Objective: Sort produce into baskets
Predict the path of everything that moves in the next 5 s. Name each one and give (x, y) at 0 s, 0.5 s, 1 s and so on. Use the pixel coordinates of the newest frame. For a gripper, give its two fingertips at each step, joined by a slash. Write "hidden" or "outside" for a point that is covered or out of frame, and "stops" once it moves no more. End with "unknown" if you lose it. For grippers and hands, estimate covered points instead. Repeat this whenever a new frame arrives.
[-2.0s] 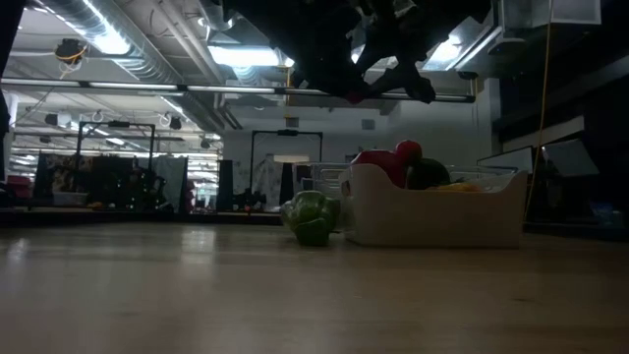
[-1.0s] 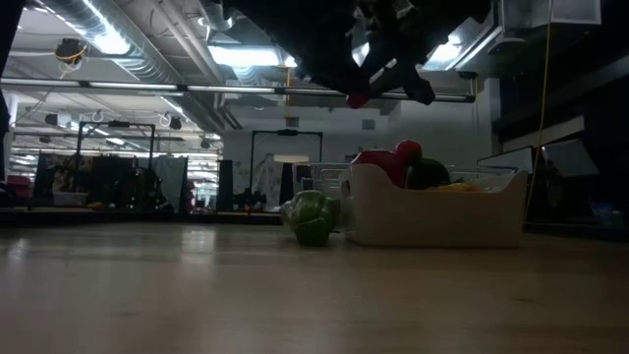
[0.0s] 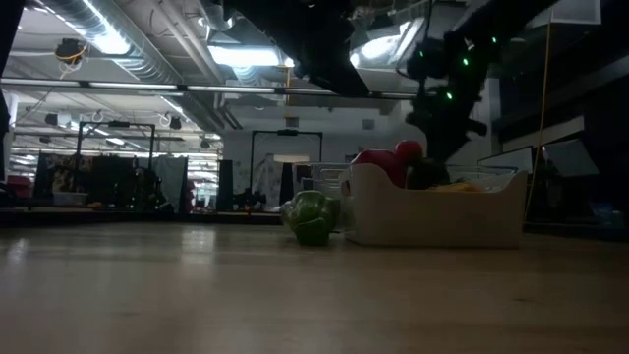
robot's left gripper: (357, 96)/(366, 95) (357, 96)/(366, 95) (357, 96)/(366, 95) (333, 88)/(335, 91) (183, 105)/(175, 97) (54, 158)/(15, 149) (14, 183)/outside outside outside outside outside
robot's right gripper: (427, 164)/(433, 164) (445, 198)/(451, 198) (446, 202)/(456, 201) (447, 202)/(458, 202) (447, 202)/(458, 202) (448, 203)/(459, 202) (447, 202)/(458, 202) (447, 202)/(458, 202) (447, 202)/(458, 202) (447, 202)/(458, 202) (441, 202)/(452, 203)

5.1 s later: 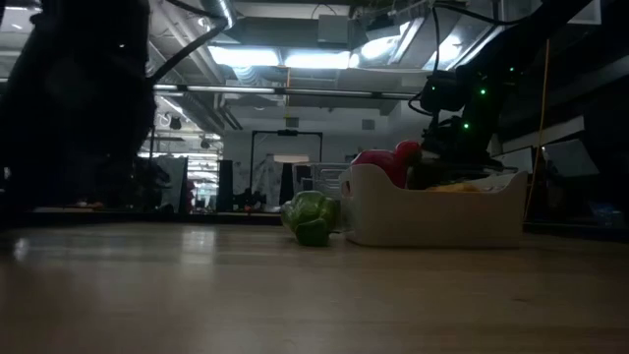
small red radish: hidden (91, 198) (239, 158) (328, 127) (377, 93) (369, 100) (366, 104) stops
robot's left gripper: outside (83, 213)/(55, 212) (237, 169)/(223, 166) (325, 144)/(319, 142) (383, 96)/(386, 95) (373, 104)/(378, 102) (372, 107)/(376, 105) stops
robot's right gripper: (440, 202)/(451, 203) (440, 201)/(451, 203) (440, 202)/(451, 203) (435, 198)/(445, 203) (398, 141)/(405, 154) (386, 112)/(391, 129) (370, 88)/(372, 107) (364, 90)/(368, 109) (363, 89)/(369, 109) (362, 90)/(369, 110) (354, 94)/(364, 113)

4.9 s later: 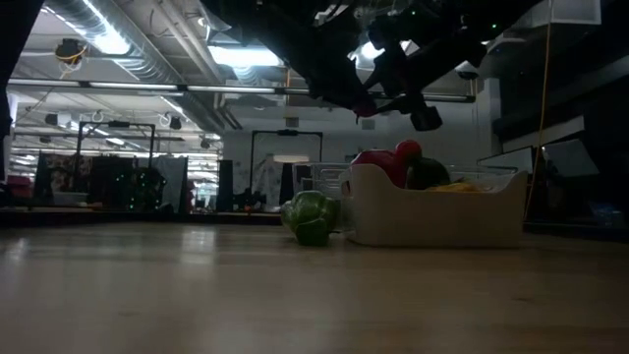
small red radish: (365, 108) (362, 111) (364, 117) (366, 123) hidden hidden hidden hidden hidden hidden hidden
small dark green vegetable: (313, 232) (313, 232) (313, 232) (313, 232) (313, 232) (313, 232) (313, 232) (313, 232) (313, 232) (307, 232) (281, 231)
robot's left gripper: (370, 109)/(375, 107) (368, 112)/(373, 109) (368, 112)/(373, 110) (368, 111)/(375, 107) (360, 117)/(368, 114) (360, 119)/(367, 116) (359, 123)/(365, 119) (339, 138)/(340, 133) (307, 153)/(296, 146) (321, 175)/(311, 172) (330, 200)/(312, 206)
robot's right gripper: (356, 93)/(366, 112) (352, 99)/(363, 117) (353, 103)/(362, 116) (355, 109)/(364, 121) (389, 145)/(399, 153) (435, 173)/(444, 175) (451, 206)/(459, 207) (449, 206)/(458, 208) (447, 205)/(460, 208) stops

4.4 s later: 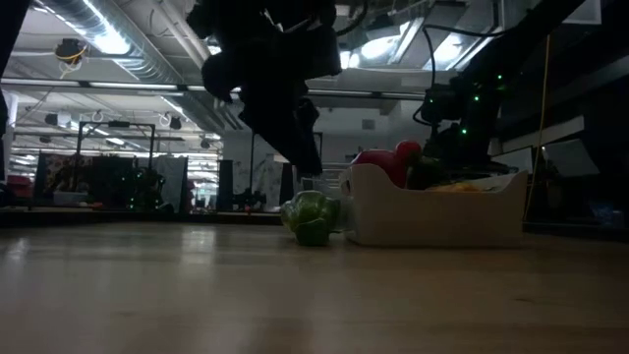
small dark green vegetable: (313, 232) (286, 231) (260, 230) (250, 230) (250, 230) (250, 230) (250, 230) (250, 230) (283, 186) (317, 142) (334, 121)
large ridged green vegetable: (311, 213) hidden hidden hidden (296, 215) stops
robot's left gripper: (316, 172)/(305, 168) (328, 193)/(311, 197) (329, 237)/(309, 249) (323, 222)/(305, 230) (262, 205)/(245, 207) (249, 217)/(239, 221) (254, 228)/(246, 232) (260, 228)/(255, 231) (257, 220)/(253, 222) (308, 163)/(305, 164) (346, 111)/(348, 114)
robot's right gripper: (445, 205)/(462, 208) (444, 205)/(461, 207) (441, 203)/(458, 206) (440, 203)/(457, 206) (441, 203)/(458, 206) (441, 203)/(458, 207) (441, 203)/(458, 207) (440, 203)/(457, 207) (415, 170)/(431, 180) (384, 100)/(391, 125) (368, 73)/(371, 105)

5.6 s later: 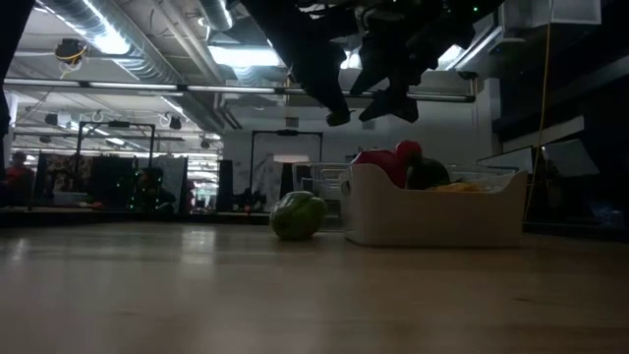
small dark green vegetable: (338, 117) (349, 108) (350, 108) (349, 108) (348, 109) (370, 128) (391, 148) hidden hidden hidden hidden
robot's left gripper: (344, 113)/(347, 116) (354, 103)/(358, 105) (356, 102)/(359, 104) (354, 104)/(358, 105) (354, 104)/(357, 106) (352, 104)/(358, 107) (343, 112)/(351, 115) (338, 116)/(346, 119) stops
robot's right gripper: (351, 94)/(360, 119) (352, 91)/(360, 117) (353, 89)/(360, 114) (355, 95)/(358, 105) (356, 100)/(357, 101) (356, 102)/(356, 102) (386, 143)/(386, 143) (439, 186)/(439, 186) (447, 203)/(447, 203) (443, 203)/(453, 203) (434, 160)/(446, 163)

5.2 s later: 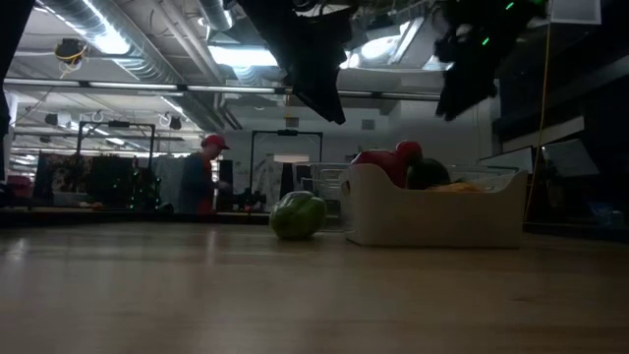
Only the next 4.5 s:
round red tomato: (408, 153) (408, 153) (408, 153) (409, 154) (412, 157) (415, 161) (424, 183) stops
robot's left gripper: (334, 119)/(343, 121) (323, 127)/(335, 127) (321, 128)/(335, 127) (321, 128)/(336, 126) (321, 128)/(336, 126) (321, 128)/(337, 126) (321, 128)/(337, 126) (296, 141)/(315, 138) (280, 149)/(315, 140) (269, 193)/(312, 187)
robot's right gripper: (436, 120)/(445, 125) (462, 82)/(465, 94) (467, 112)/(462, 125) (494, 103)/(488, 117) (501, 101)/(493, 117) (491, 96)/(482, 112) (484, 110)/(479, 119) stops

